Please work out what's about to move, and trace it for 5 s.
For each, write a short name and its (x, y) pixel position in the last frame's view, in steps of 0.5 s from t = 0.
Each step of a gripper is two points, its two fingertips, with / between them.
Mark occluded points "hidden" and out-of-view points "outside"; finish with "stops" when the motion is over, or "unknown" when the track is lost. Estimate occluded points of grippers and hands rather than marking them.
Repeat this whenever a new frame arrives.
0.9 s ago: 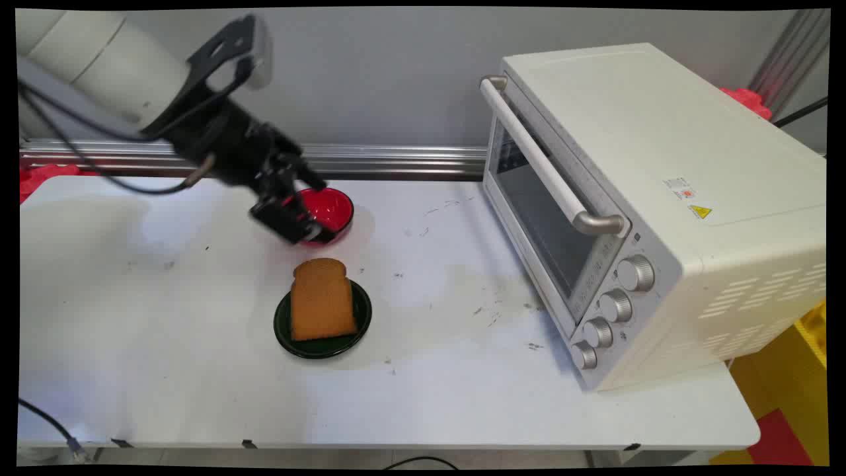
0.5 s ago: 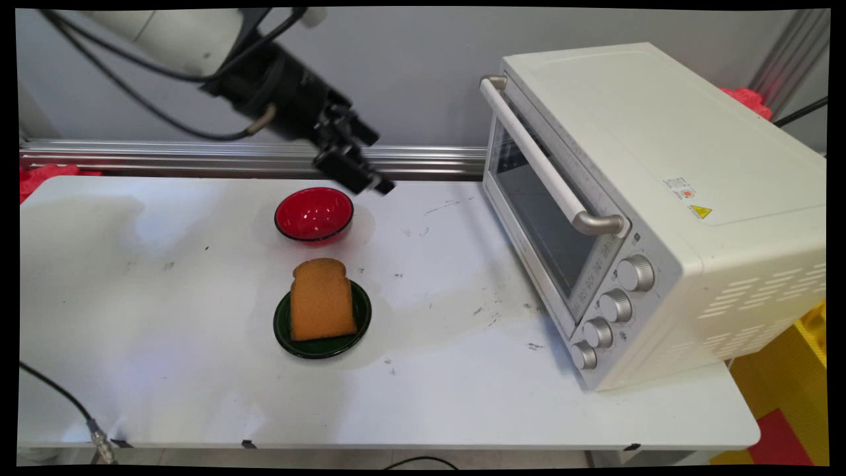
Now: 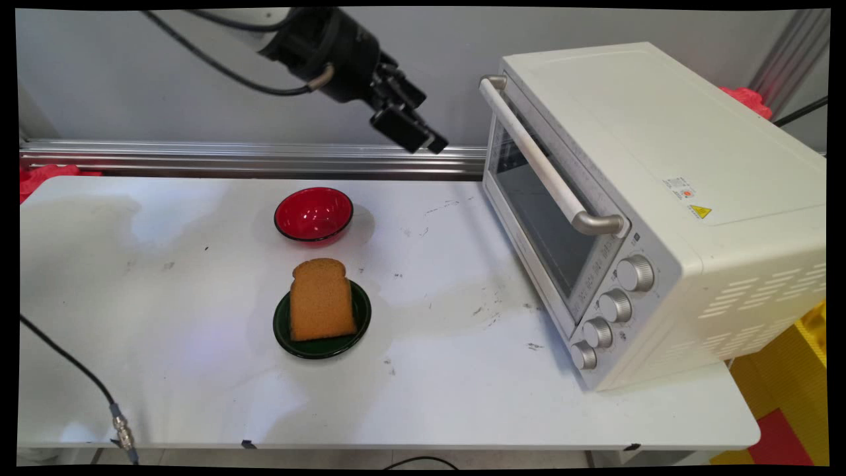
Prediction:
black robot gripper: (442, 147)/(422, 100) (466, 132)/(443, 91) (476, 126)/(457, 95) (475, 116)/(462, 97) (475, 108)/(466, 97) (483, 108)/(478, 98) (498, 108)/(496, 97) (514, 112)/(510, 99) (523, 119)/(517, 106) (532, 124)/(524, 110) (532, 129)/(525, 117)

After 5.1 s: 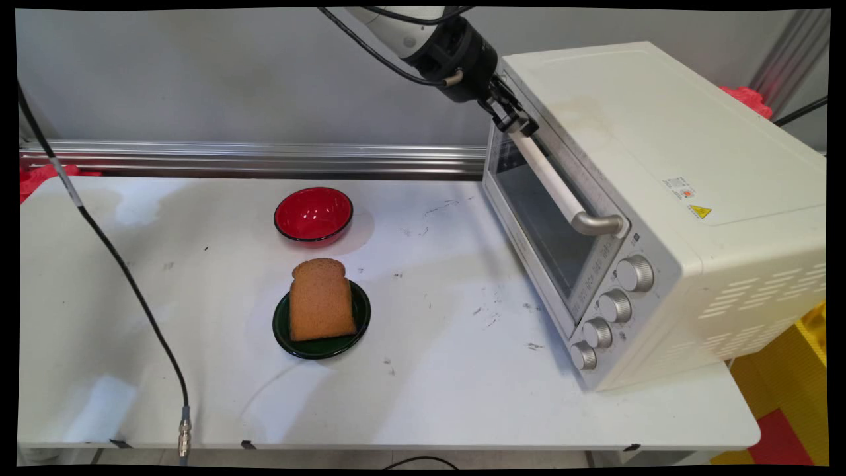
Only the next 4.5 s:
toaster oven door with handle: (539, 196) (536, 197) (521, 203) (503, 211) (490, 218) (479, 224) (475, 228) (471, 232) (467, 236) (464, 239)
black robot gripper: (531, 131)/(525, 119) (521, 136)/(516, 126) (496, 150)/(491, 141) (464, 165)/(460, 156) (439, 175)/(435, 165) (419, 183)/(415, 174) (413, 194)/(409, 185) (407, 205)/(403, 196) (402, 214)/(397, 205) (399, 218)/(394, 209)

